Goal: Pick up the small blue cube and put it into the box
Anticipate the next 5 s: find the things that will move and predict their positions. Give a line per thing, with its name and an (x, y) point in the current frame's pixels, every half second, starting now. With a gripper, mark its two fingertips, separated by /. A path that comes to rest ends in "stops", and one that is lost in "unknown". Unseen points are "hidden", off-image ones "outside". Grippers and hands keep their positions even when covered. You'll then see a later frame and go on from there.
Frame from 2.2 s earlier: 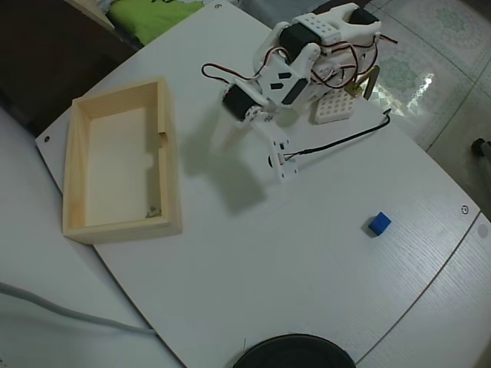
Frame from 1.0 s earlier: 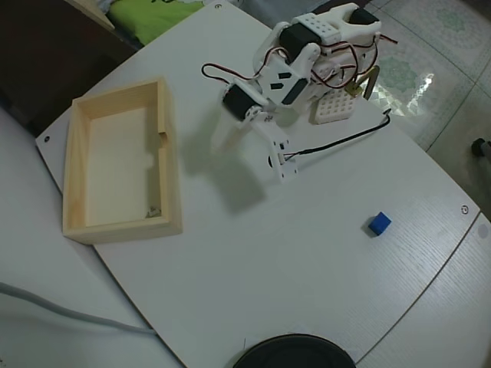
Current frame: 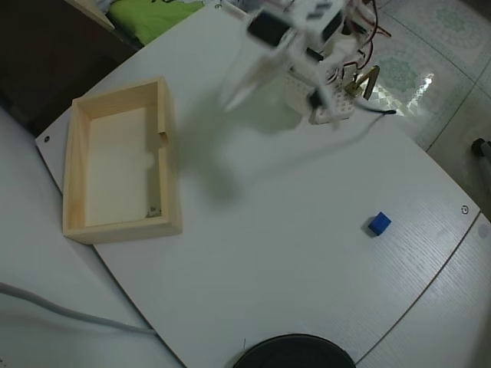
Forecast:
white robot gripper: (221, 105)/(226, 110) (260, 103)/(269, 110) (379, 199)/(382, 199) (379, 233)/(382, 229) (376, 230)/(377, 219) (383, 231)/(375, 213) (390, 237)/(374, 215) (394, 238)/(374, 215) (389, 234)/(374, 215) (383, 225)/(372, 212) (382, 224)/(371, 210)

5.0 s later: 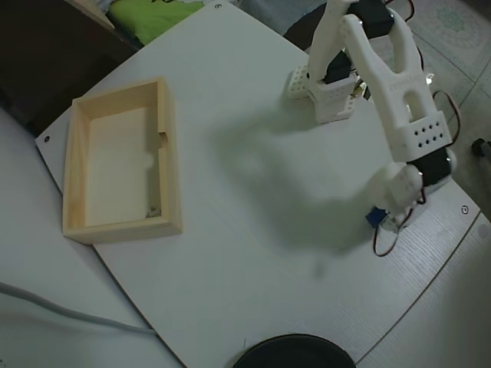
small blue cube: (377, 217) (328, 234) (203, 212) (117, 165) (111, 162) (123, 181) (140, 205) stops
white robot gripper: (382, 224)/(371, 210) (335, 242)/(326, 225) (203, 220)/(207, 205) (103, 167)/(124, 160) (90, 156)/(121, 156) (79, 126)/(109, 125) (68, 91)/(94, 87) (127, 96)/(149, 95) (177, 110)/(194, 115) (194, 122)/(212, 132) (195, 126)/(214, 136)

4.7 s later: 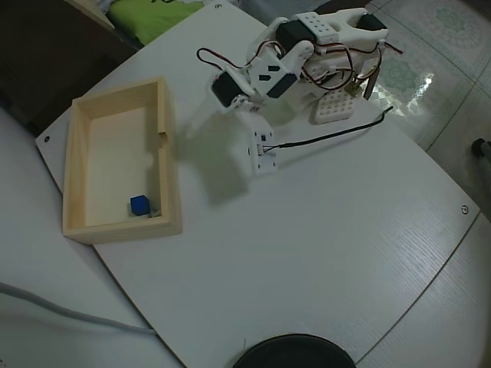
white robot gripper: (194, 125)/(214, 136) (196, 127)/(214, 136) (202, 132)/(213, 137) (203, 133)/(210, 137) (203, 133)/(210, 137) (203, 133)/(210, 137) (203, 133)/(210, 137) (203, 133)/(210, 137) (203, 133)/(210, 137) (203, 133)/(210, 137) (208, 143)/(216, 147)

